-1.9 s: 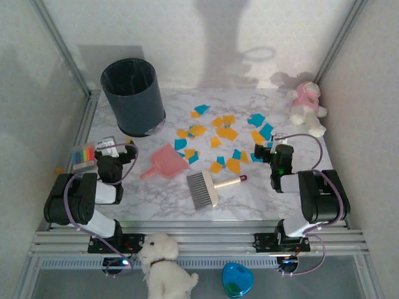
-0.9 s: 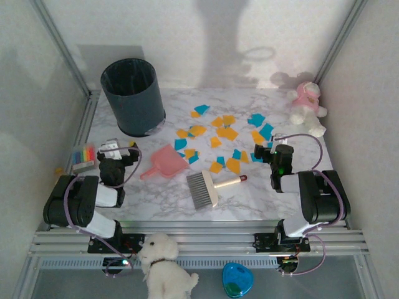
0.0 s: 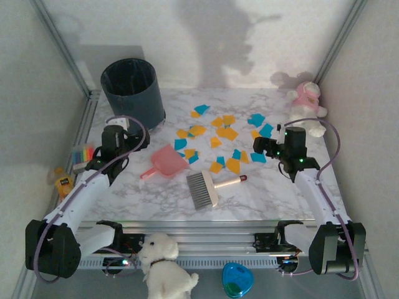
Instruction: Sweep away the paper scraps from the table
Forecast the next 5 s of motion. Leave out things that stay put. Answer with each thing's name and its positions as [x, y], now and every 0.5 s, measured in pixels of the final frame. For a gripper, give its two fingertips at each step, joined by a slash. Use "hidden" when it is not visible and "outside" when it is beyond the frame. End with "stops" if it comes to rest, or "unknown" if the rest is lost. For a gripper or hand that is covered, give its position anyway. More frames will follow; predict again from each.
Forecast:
hand brush with grey bristles: [209, 188] [209, 188] [209, 188] [209, 188] [209, 188] [209, 188] [209, 188] [210, 187] [214, 182] [219, 176] [221, 174]
robot's left gripper: [121, 135]/[143, 131] [166, 146]/[184, 157] [207, 167]/[217, 184] [220, 176]/[224, 188] [219, 182]/[222, 191] [218, 184]/[221, 192] [218, 183]/[220, 191] [218, 184]/[220, 188] [224, 168]/[226, 172] [226, 164]/[228, 168] [228, 162]/[230, 165]
robot's right gripper: [258, 142]/[279, 146] [252, 151]/[270, 158] [253, 156]/[272, 165] [256, 158]/[275, 166] [256, 160]/[275, 168] [257, 160]/[276, 168] [257, 161]/[276, 169] [257, 161]/[276, 170] [248, 156]/[262, 165] [244, 150]/[252, 156] [239, 151]/[244, 156]

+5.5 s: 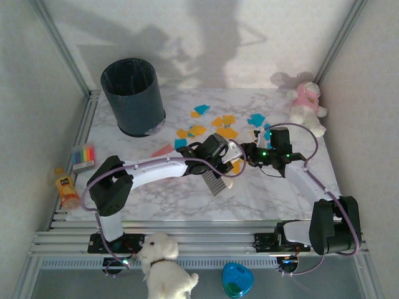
hand brush with grey bristles: [222, 173] [223, 173] [229, 170] [237, 165] [240, 165] [241, 166] [242, 166] [242, 167] [243, 168] [245, 168] [251, 168]
pink dustpan: [166, 163] [166, 163] [166, 163] [166, 163] [166, 163] [166, 163] [166, 163] [166, 162] [169, 160] [184, 156] [204, 161]
robot's left gripper: [229, 161]/[231, 165] [229, 161]/[231, 164] [225, 154]/[233, 166] [199, 144]/[210, 157] [158, 150]/[173, 161] [143, 158]/[159, 167] [141, 168]/[154, 177] [146, 173]/[152, 178] [149, 173]/[152, 176] [165, 165]/[168, 168] [184, 168]/[185, 172]
robot's right gripper: [233, 153]/[237, 156] [232, 153]/[235, 155] [238, 151]/[241, 152] [247, 148]/[250, 150] [251, 149]/[254, 151] [252, 149]/[255, 151] [252, 150]/[256, 152] [252, 150]/[256, 152] [253, 152]/[257, 154] [256, 151]/[259, 153] [261, 153]/[265, 155]

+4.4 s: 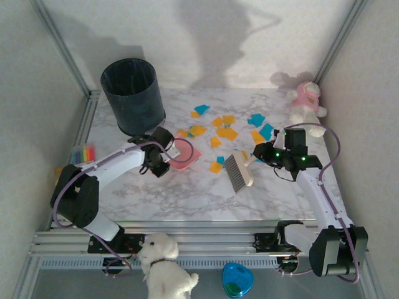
pink dustpan: [180, 154] [200, 160] [206, 168] [206, 169] [206, 169] [206, 169] [206, 170] [204, 171] [203, 173] [203, 170] [201, 164]
robot's left gripper: [160, 167]/[163, 170] [181, 167]/[183, 171] [185, 174]/[187, 179] [184, 173]/[189, 184] [183, 174]/[189, 185] [186, 171]/[191, 181] [187, 176]/[190, 180] [186, 178]/[188, 182] [182, 179]/[185, 184] [183, 177]/[185, 181] [179, 173]/[182, 178]

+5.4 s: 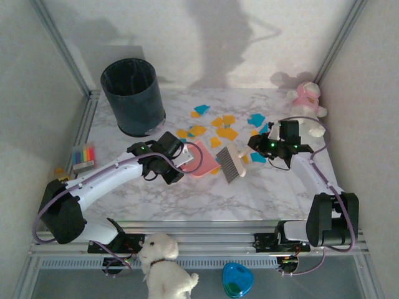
hand brush with grey bristles: [238, 159] [240, 163] [243, 164] [254, 160] [265, 157] [265, 159] [260, 162] [252, 163] [248, 161] [247, 158] [247, 156]
pink dustpan: [198, 160] [196, 166] [195, 173] [200, 179] [205, 182] [204, 180] [206, 179] [207, 178] stops
small orange paper scrap: [214, 169] [220, 170] [224, 170] [226, 170] [226, 170] [226, 170] [226, 170] [225, 171] [223, 171] stops
small blue paper scrap: [219, 162] hidden hidden hidden [233, 165] [233, 165] [232, 165] [231, 166] hidden hidden hidden
large orange paper scrap: hidden hidden hidden hidden [242, 166] [242, 166] [241, 166] [238, 167] [232, 170] [224, 174] [224, 174]
blue paper scrap: hidden hidden hidden hidden [240, 154] [240, 154] [240, 154] [237, 154] [231, 155] [225, 158] [225, 158]
orange paper scrap: [244, 157] [246, 156] [247, 155] [247, 155] [247, 155] [247, 155] [247, 155] hidden hidden [233, 159] [233, 159]
robot's left gripper: [176, 170]/[179, 175] [172, 172]/[175, 176] [172, 179]/[174, 184] [178, 185]/[179, 190] [184, 185]/[186, 189] [184, 182]/[185, 187] [186, 181]/[188, 186] stops
robot's right gripper: [248, 143]/[251, 146] [245, 149]/[248, 152] [253, 150]/[257, 152] [263, 142]/[267, 144] [271, 144]/[276, 145] [266, 144]/[271, 144] [260, 148]/[265, 148] [251, 148]/[256, 148] [242, 151]/[246, 150] [248, 146]/[252, 145] [253, 140]/[258, 140]

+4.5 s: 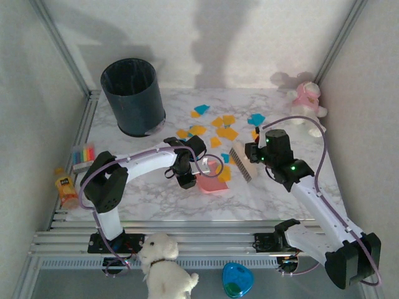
hand brush with grey bristles: [247, 158] [247, 156] [246, 154] [241, 158] [238, 163] [237, 163] [237, 164] [236, 165] [236, 165] [250, 161] [263, 159]
small orange paper scrap: [221, 171] [221, 171] [221, 171] [221, 174] [219, 178] [220, 179] [221, 180] [220, 180] stops
large orange paper scrap: [224, 174] [224, 174] [224, 174] [225, 176] [223, 179] [223, 180] [225, 181] [223, 182] stops
blue paper scrap: [225, 158] [225, 158] [225, 158] [221, 162] [217, 166] stops
orange paper scrap: [233, 159] [233, 159] [233, 159] [227, 164] [222, 169] stops
robot's right gripper: [248, 145]/[253, 145] [253, 140]/[258, 140] [244, 139]/[248, 138] [237, 145]/[242, 143] [234, 149]/[238, 147] [245, 144]/[250, 145] [242, 149]/[247, 150] [234, 150]/[239, 151] [236, 151]/[241, 151] [250, 146]/[255, 146] [265, 142]/[270, 143]

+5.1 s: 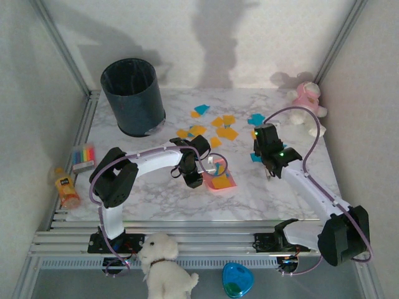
hand brush with grey bristles: [266, 158] [254, 163] [247, 165] [253, 161] [257, 161] [251, 161] [242, 163] [237, 165] [238, 164] [251, 163] [257, 163]
pink dustpan: [216, 175] [216, 175] [216, 175] [216, 175] [216, 175] [216, 175] [216, 175] [217, 174] [218, 173] [217, 167] [217, 151]
small orange paper scrap: [218, 181] [218, 181] [218, 181] [218, 181] [218, 181] [218, 181] [218, 181] [216, 181] [215, 180] [215, 173] [214, 156]
large orange paper scrap: [221, 182] [221, 182] [221, 182] [221, 182] [221, 182] [221, 182] [221, 182] [220, 182] [219, 181] [218, 174] [218, 157]
blue paper scrap: [218, 168] [218, 168] [218, 168] [218, 168] [218, 168] [218, 168] [218, 168] [215, 170] [213, 173] [211, 166] [210, 149]
orange paper scrap: [221, 171] [221, 171] [221, 171] [221, 171] [221, 171] [221, 171] [221, 170] [219, 171] [218, 170] [217, 163] [216, 146]
large blue paper scrap: [258, 158] [244, 163] [233, 167] [234, 166] [234, 166] [234, 166] [231, 169] [227, 170] [224, 171] [224, 164] [223, 146]
robot's left gripper: [195, 180]/[197, 184] [195, 180]/[197, 184] [195, 180]/[197, 185] [195, 180]/[197, 185] [196, 180]/[198, 184] [196, 180]/[198, 184] [196, 180]/[198, 184] [196, 180]/[198, 184] [196, 180]/[198, 184] [197, 175]/[199, 179] [197, 163]/[200, 166]
robot's right gripper: [265, 143]/[270, 143] [253, 147]/[258, 147] [242, 151]/[247, 150] [255, 144]/[260, 144] [257, 145]/[262, 146] [249, 146]/[254, 147] [240, 149]/[245, 150] [235, 150]/[239, 150] [238, 150]/[242, 150] [253, 148]/[258, 149] [263, 148]/[268, 150]

